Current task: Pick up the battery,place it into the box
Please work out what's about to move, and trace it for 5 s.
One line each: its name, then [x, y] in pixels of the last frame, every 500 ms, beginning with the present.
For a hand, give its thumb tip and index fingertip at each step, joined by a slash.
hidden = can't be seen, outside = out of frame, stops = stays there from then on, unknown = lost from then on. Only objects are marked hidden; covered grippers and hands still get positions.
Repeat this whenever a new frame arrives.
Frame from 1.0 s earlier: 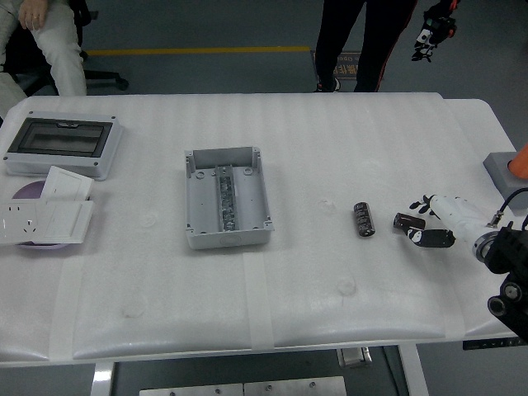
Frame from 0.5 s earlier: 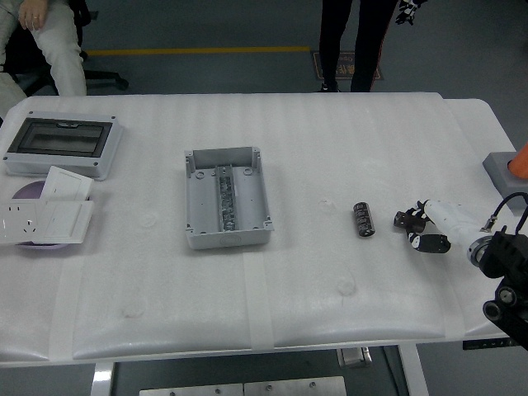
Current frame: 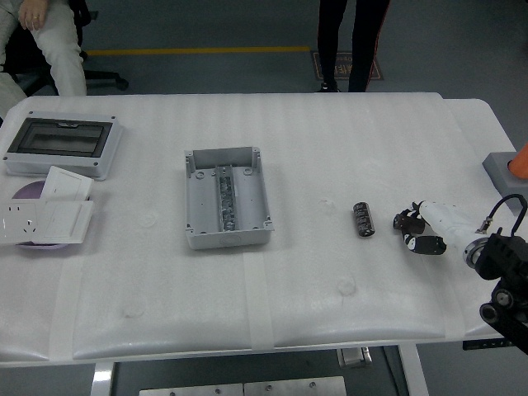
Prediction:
black cylindrical battery: [409, 224] [411, 224] [408, 222] [373, 186] [266, 166] [245, 184] [247, 222] [242, 226] stops
white five-fingered robot hand: [403, 226]/[399, 215] [406, 228]/[403, 215] [403, 225]/[400, 214] [367, 194]/[365, 177] [262, 174]/[257, 153] [243, 192]/[238, 172] [233, 220]/[237, 175] [323, 219]/[324, 174] [356, 234]/[353, 186] [363, 242]/[359, 194] [359, 241]/[359, 199]
gloved human hand on the right: outside [378, 1]/[380, 6] outside outside outside outside outside outside outside outside [394, 1]/[393, 6]

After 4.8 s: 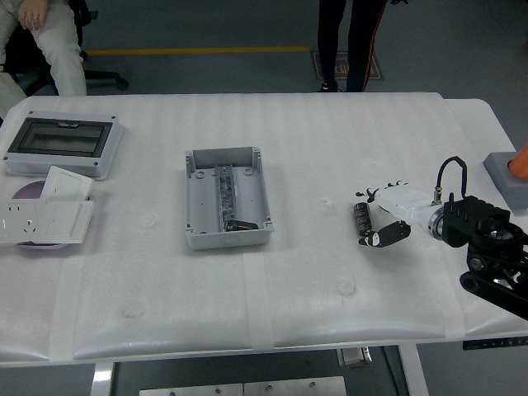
black cylindrical battery: [364, 219] [364, 221] [352, 205] [262, 175] [234, 188] [223, 190] [208, 206] [201, 216] [206, 215] stops
white five-fingered robot hand: [358, 242]/[356, 195] [361, 239]/[364, 205] [352, 225]/[353, 191] [258, 198]/[253, 153] [232, 210]/[225, 166] [219, 211]/[214, 170] [214, 212]/[215, 168] [219, 207]/[226, 153] [271, 173]/[289, 120] [342, 139]/[372, 96] [385, 112]/[423, 68]
gloved human hand on the right: [393, 0]/[392, 3] [396, 3]/[394, 10] [399, 5]/[398, 14] [403, 4]/[401, 14] [401, 4]/[399, 13] [399, 3]/[397, 12] [400, 4]/[398, 13] [400, 10]/[399, 19] [405, 31]/[402, 41] [422, 54]/[418, 66] [398, 57]/[400, 68]
gloved human hand on the left: outside outside outside outside outside outside outside outside [307, 2]/[301, 12] [295, 12]/[287, 28] [252, 91]/[227, 122]

